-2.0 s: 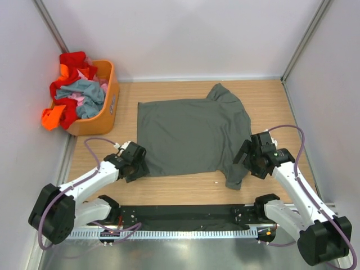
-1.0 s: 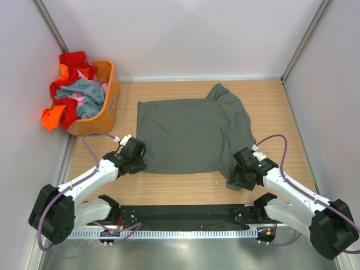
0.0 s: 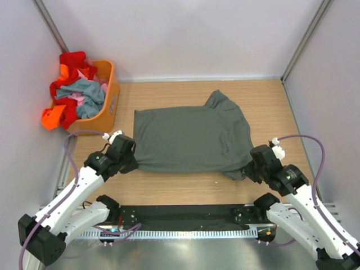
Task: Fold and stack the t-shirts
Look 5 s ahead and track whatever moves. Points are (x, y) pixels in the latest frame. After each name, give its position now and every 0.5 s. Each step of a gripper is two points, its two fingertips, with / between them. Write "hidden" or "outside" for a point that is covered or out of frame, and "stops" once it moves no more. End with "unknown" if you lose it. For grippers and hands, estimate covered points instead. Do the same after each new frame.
robot's left gripper: (136, 165)/(136, 165) (135, 154)/(135, 153) (136, 150)/(136, 150) (126, 146)/(142, 140) (122, 149)/(138, 141) (128, 163)/(142, 155) (128, 163)/(141, 155) (128, 163)/(139, 156) (128, 164)/(139, 157) (131, 161)/(137, 156) (131, 159)/(131, 159)
robot's right gripper: (243, 171)/(243, 171) (234, 146)/(234, 146) (235, 136)/(235, 136) (227, 123)/(243, 129) (234, 126)/(251, 134) (238, 148)/(254, 157) (251, 148)/(262, 160) (251, 150)/(258, 161) (251, 152)/(254, 158) (250, 153)/(250, 154) (258, 153)/(258, 153)

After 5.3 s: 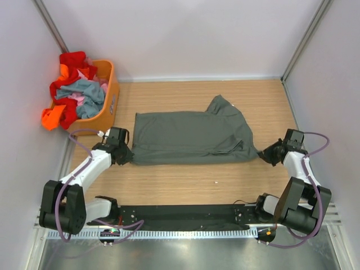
robot's left gripper: (130, 159)/(130, 159) (118, 151)/(136, 141) (115, 151)/(135, 145) stops
robot's right gripper: (260, 155)/(260, 155) (264, 143)/(275, 159) (238, 148)/(246, 155) (234, 149)/(239, 154) (234, 148)/(238, 151) (235, 149)/(235, 150) (225, 140)/(226, 140) (213, 128)/(220, 133) (215, 121)/(228, 127) (228, 141)/(228, 141) (219, 148)/(219, 148)

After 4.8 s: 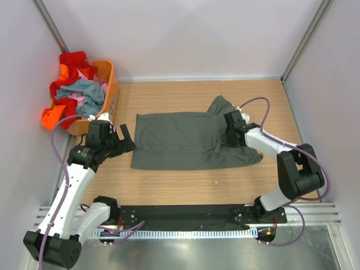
robot's left gripper: (114, 151)/(134, 145) (114, 151)/(134, 145) (115, 151)/(134, 144) (140, 155)/(157, 148) (141, 155)/(156, 148) (131, 144)/(151, 138) (117, 150)/(139, 147) (117, 150)/(139, 147) (122, 140)/(142, 135) (140, 114)/(152, 110) (138, 116)/(148, 113)
robot's right gripper: (224, 144)/(224, 144) (199, 140)/(213, 143) (202, 133)/(219, 137) (226, 141)/(242, 149) (232, 147)/(246, 156) (240, 128)/(256, 139) (222, 90)/(236, 95) (219, 101)/(227, 104) (223, 105)/(223, 105) (228, 98)/(228, 98) (226, 99)/(226, 99)

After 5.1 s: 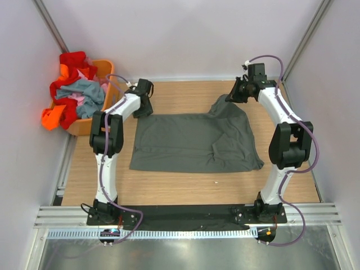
dark grey t-shirt: (197, 141) (197, 141) (196, 142) (196, 145) (195, 147) (195, 149) (196, 151) (196, 151) (196, 146) stops
robot's left gripper: (138, 117)/(147, 114) (142, 114)/(142, 114) (140, 116)/(141, 116) (138, 113)/(138, 113) (137, 115)/(137, 115) (135, 127)/(135, 127) (120, 134)/(138, 131) (129, 131)/(146, 127) (143, 144)/(156, 142) (165, 175)/(181, 172) (180, 167)/(201, 164)
robot's right gripper: (226, 100)/(226, 100) (227, 102)/(227, 102) (240, 113)/(240, 113) (245, 119)/(245, 119) (247, 124)/(247, 124) (251, 134)/(251, 134) (246, 143)/(263, 153) (243, 135)/(257, 144) (235, 144)/(242, 149) (200, 91)/(210, 97) (196, 90)/(209, 94)

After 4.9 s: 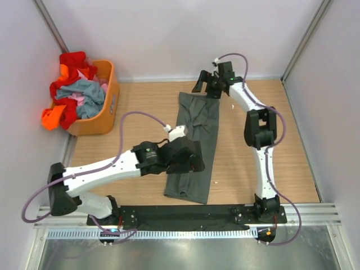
dark grey t-shirt: (194, 147) (194, 147) (194, 147) (194, 147) (195, 148) (196, 150) (196, 144) (196, 134) (196, 132) stops
robot's left gripper: (182, 168)/(204, 166) (153, 171)/(170, 169) (160, 185)/(173, 183) (167, 187)/(175, 186) (171, 189)/(172, 189) (179, 194)/(179, 194) (179, 180)/(179, 180) (178, 160)/(178, 160) (179, 143)/(179, 143) (178, 138)/(179, 138) (166, 118)/(180, 115)
robot's right gripper: (193, 91)/(206, 95) (214, 121)/(231, 127) (211, 186)/(223, 191) (198, 193)/(206, 196) (203, 199)/(204, 199) (217, 199)/(217, 199) (214, 181)/(214, 181) (216, 156)/(216, 156) (217, 145)/(217, 145) (216, 138)/(217, 139) (221, 100)/(236, 106)

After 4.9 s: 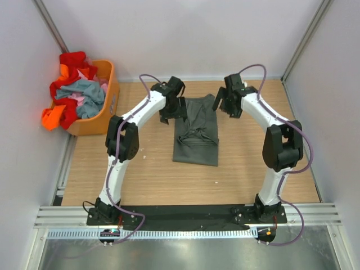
robot's left gripper: (169, 124)/(184, 121) (172, 135)/(179, 134) (181, 148)/(189, 148) (182, 140)/(187, 140) (181, 135)/(181, 135) (177, 134)/(180, 133) (177, 134)/(182, 134) (176, 134)/(182, 133) (171, 132)/(181, 131) (170, 121)/(182, 119) (175, 132)/(177, 132)
robot's right gripper: (215, 110)/(230, 116) (221, 137)/(227, 139) (218, 145)/(224, 146) (218, 144)/(223, 145) (218, 142)/(224, 143) (207, 148)/(211, 148) (205, 149)/(212, 149) (206, 148)/(208, 148) (207, 137)/(207, 137) (204, 124)/(219, 128) (212, 126)/(213, 126)

